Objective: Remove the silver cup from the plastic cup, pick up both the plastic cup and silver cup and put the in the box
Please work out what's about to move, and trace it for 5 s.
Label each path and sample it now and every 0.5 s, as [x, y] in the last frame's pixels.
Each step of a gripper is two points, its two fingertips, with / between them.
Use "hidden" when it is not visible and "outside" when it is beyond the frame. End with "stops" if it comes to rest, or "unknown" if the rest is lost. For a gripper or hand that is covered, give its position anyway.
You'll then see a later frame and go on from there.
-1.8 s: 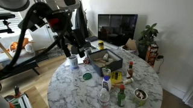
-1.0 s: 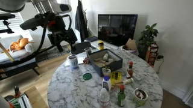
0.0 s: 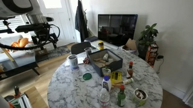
gripper: [56, 48]/[44, 50] [58, 49]/[47, 50] [65, 51]/[56, 52] [71, 54]/[63, 54] [74, 55]/[68, 55] [75, 56]/[69, 56] [74, 56]/[70, 56] [74, 56]/[70, 56] [74, 58]/[70, 57] [72, 58]/[72, 58] [72, 55]/[71, 55]

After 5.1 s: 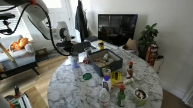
silver cup: [75, 59] [74, 56] [74, 47] [74, 47] [75, 56] [78, 61] [79, 63] stops
gripper: [71, 55]/[71, 55] [71, 52]/[71, 52] [70, 43]/[70, 43] [71, 42]/[70, 42] [72, 52]/[72, 52] [75, 56]/[75, 56] [77, 59]/[76, 59] [77, 60]/[76, 60] [78, 61]/[75, 59] [81, 60]/[76, 58] [80, 57]/[75, 54]

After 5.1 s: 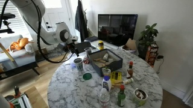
silver cup: [79, 64] [79, 64] [79, 64] [79, 63] [79, 61] [79, 59] [80, 54] [82, 49] [89, 51] [95, 54] [98, 57]
clear plastic cup with purple base: [74, 61] [74, 61] [74, 61] [73, 60] [73, 58] [73, 56] [74, 51] [76, 46] [83, 48] [89, 50] [92, 53]
gripper: [78, 56]/[74, 54] [74, 58]/[70, 56] [78, 59]/[73, 57] [79, 61]/[75, 60] [78, 61]/[78, 60] [78, 58]/[77, 58] [78, 48]/[78, 48] [81, 46]/[81, 46] [92, 43]/[91, 43] [95, 50]/[94, 50] [97, 54]/[97, 54]

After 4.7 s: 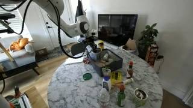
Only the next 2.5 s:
silver cup: [97, 54] [98, 58] [99, 61] [99, 63] stops
clear plastic cup with purple base: [91, 51] [92, 54] [93, 57] [94, 58] stops
gripper: [96, 52]/[96, 52] [97, 55]/[97, 55] [98, 59]/[97, 58] [98, 61]/[96, 58] [101, 56]/[97, 53] [100, 47]/[96, 45]

